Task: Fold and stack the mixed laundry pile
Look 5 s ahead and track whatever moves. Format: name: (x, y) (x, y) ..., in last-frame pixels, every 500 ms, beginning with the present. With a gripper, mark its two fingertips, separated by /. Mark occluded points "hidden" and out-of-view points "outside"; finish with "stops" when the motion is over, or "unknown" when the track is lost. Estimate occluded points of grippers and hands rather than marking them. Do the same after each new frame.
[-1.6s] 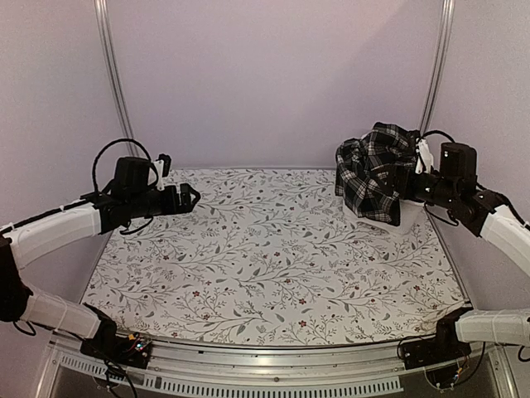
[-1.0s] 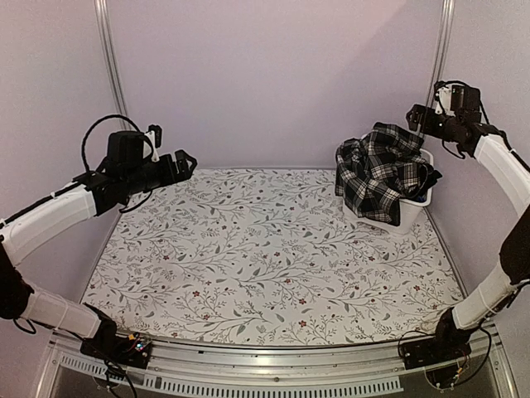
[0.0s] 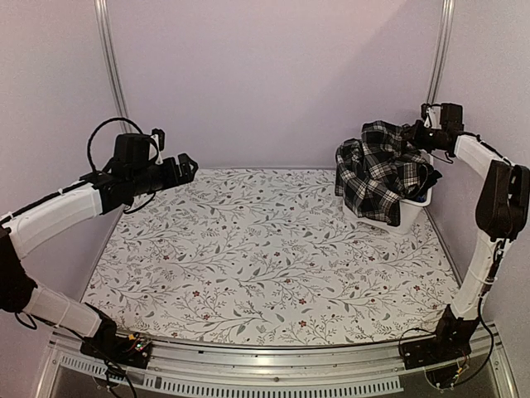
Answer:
black and white plaid skirt: (378, 171) (341, 163) (289, 179) (239, 222) (258, 285) (258, 288) (258, 288) (264, 273) (288, 222) (279, 259) (279, 267)
left gripper: (198, 167)/(196, 164) (184, 162)/(183, 159) (167, 159)/(165, 156) (159, 163)/(155, 160) (200, 192)/(195, 187) (218, 232)/(214, 224) (227, 238)/(224, 232) (226, 227)/(225, 223) (203, 174)/(202, 172) (203, 272)/(203, 269) (206, 284)/(204, 277)
right gripper: (403, 135)/(404, 133) (349, 84)/(349, 82) (293, 72)/(293, 70) (262, 117)/(262, 115) (339, 237)/(339, 234) (348, 254)/(348, 251) (347, 250)/(347, 248) (349, 230)/(349, 228) (358, 168)/(358, 166) (349, 281)/(349, 278) (349, 288)/(352, 282)

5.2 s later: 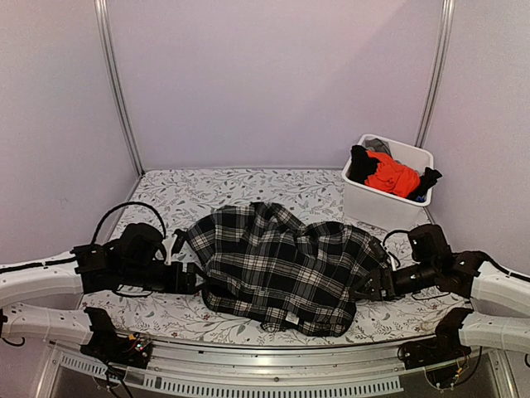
black and white plaid skirt: (279, 268) (279, 268) (279, 268) (279, 266) (282, 265) (291, 268) (298, 269) (306, 252) (260, 154) (220, 158) (228, 202)
left gripper: (208, 284)/(205, 277) (208, 288)/(205, 280) (209, 292)/(206, 283) (212, 290)/(209, 281) (221, 289)/(217, 281) (233, 301)/(228, 290) (244, 306)/(241, 302) (217, 218)/(217, 215) (162, 128)/(161, 126) (157, 141)/(155, 138) (168, 202)/(160, 192)
right gripper: (349, 293)/(352, 284) (322, 312)/(323, 302) (315, 318)/(315, 310) (335, 290)/(335, 285) (353, 258)/(353, 254) (365, 253)/(365, 250) (373, 244)/(373, 241) (366, 185)/(367, 181) (309, 74)/(310, 71) (292, 131)/(292, 128) (306, 183)/(311, 179)

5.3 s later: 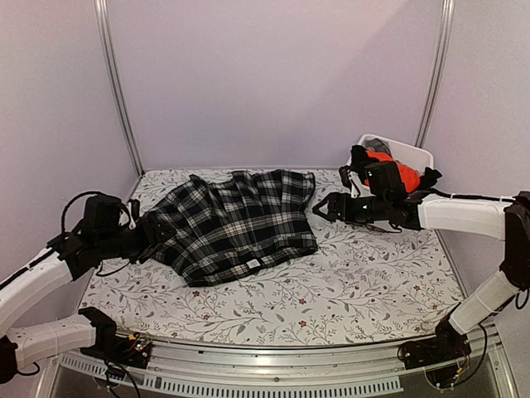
black and white plaid skirt: (232, 226) (232, 226) (232, 226) (239, 209) (250, 181) (277, 198) (239, 165) (256, 200) (240, 166) (227, 161) (233, 208)
left gripper: (174, 235)/(162, 221) (174, 285)/(181, 267) (181, 284)/(188, 266) (185, 228)/(190, 214) (188, 133)/(189, 126) (229, 145)/(228, 142) (222, 137)/(221, 134) (197, 146)/(196, 143) (168, 126)/(167, 124) (165, 154)/(164, 151) (165, 215)/(164, 212)
right gripper: (313, 211)/(320, 206) (306, 230)/(309, 220) (300, 233)/(304, 222) (301, 187)/(304, 179) (301, 104)/(302, 100) (274, 105)/(274, 102) (268, 109)/(268, 106) (284, 114)/(284, 111) (289, 90)/(289, 88) (289, 144)/(289, 141) (302, 205)/(302, 203)

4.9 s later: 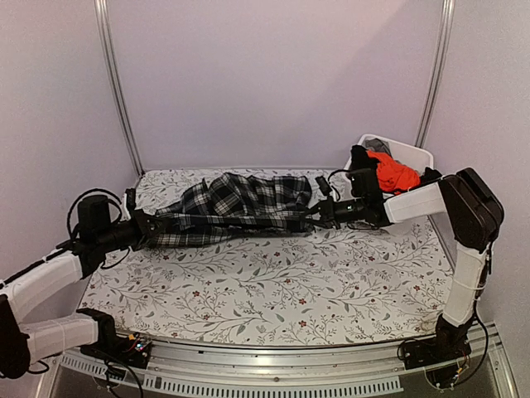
black and white plaid skirt: (234, 211) (222, 190) (234, 191) (230, 159) (242, 208) (243, 219) (243, 219) (243, 219) (245, 222) (261, 242) (259, 244)
white laundry basket: (388, 186) (388, 186) (388, 186) (388, 185) (390, 183) (390, 183) (390, 183) (407, 181) stops
left gripper: (168, 226)/(167, 223) (145, 147)/(144, 145) (177, 126)/(176, 123) (173, 144)/(172, 142) (181, 225)/(180, 223) (169, 231)/(160, 218) (178, 215)/(169, 202) (184, 226)/(179, 215) (213, 263)/(214, 257) (274, 292)/(274, 286) (230, 251)/(228, 242)
right gripper: (301, 216)/(301, 214) (303, 133)/(303, 131) (284, 111)/(284, 109) (298, 144)/(298, 141) (307, 228)/(307, 226) (317, 221)/(322, 214) (306, 190)/(309, 182) (340, 218)/(344, 210) (325, 209)/(330, 204) (314, 214)/(317, 205) (294, 231)/(295, 221)

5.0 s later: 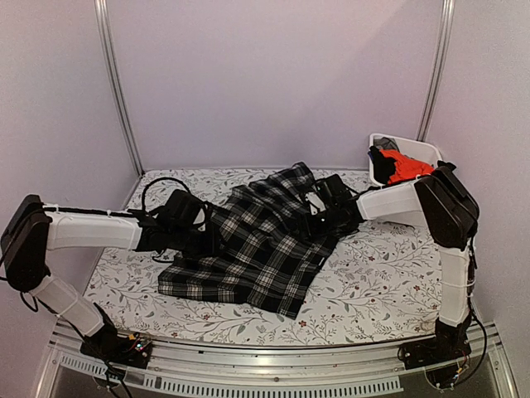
black and white plaid skirt: (258, 245) (252, 239) (252, 239) (252, 239) (252, 239) (255, 235) (234, 266) (240, 252) (251, 256) (256, 255) (264, 253)
left gripper: (227, 248)/(225, 239) (220, 271)/(218, 264) (198, 250)/(192, 238) (185, 279)/(186, 264) (172, 309)/(179, 290) (164, 264)/(164, 260) (135, 236)/(135, 233) (214, 179)/(214, 175) (256, 198)/(256, 195) (271, 192)/(271, 189) (278, 186)/(277, 181)
right gripper: (292, 232)/(293, 222) (277, 221)/(278, 214) (283, 248)/(291, 242) (275, 274)/(281, 268) (267, 301)/(270, 294) (248, 291)/(251, 286) (211, 304)/(212, 300) (275, 252)/(275, 249) (294, 270)/(294, 267) (303, 267)/(303, 264) (315, 271)/(315, 267)

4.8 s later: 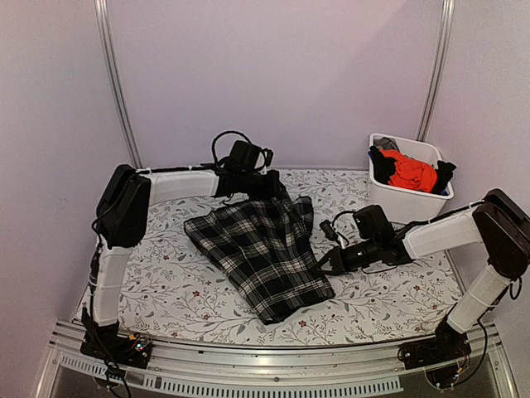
left gripper: (286, 190)/(286, 187) (266, 180)/(263, 173) (249, 191)/(244, 182) (231, 203)/(226, 193) (221, 223)/(216, 214) (229, 257)/(225, 251) (237, 273)/(234, 266) (246, 273)/(243, 266) (247, 274)/(249, 265) (259, 301)/(262, 290) (279, 334)/(279, 324)
right gripper: (315, 270)/(315, 267) (315, 272)/(315, 268) (310, 268)/(310, 262) (303, 263)/(304, 256) (301, 259)/(302, 252) (302, 264)/(304, 257) (292, 280)/(294, 272) (299, 282)/(301, 276) (304, 286)/(306, 280) (298, 265)/(301, 259) (292, 239)/(297, 232)

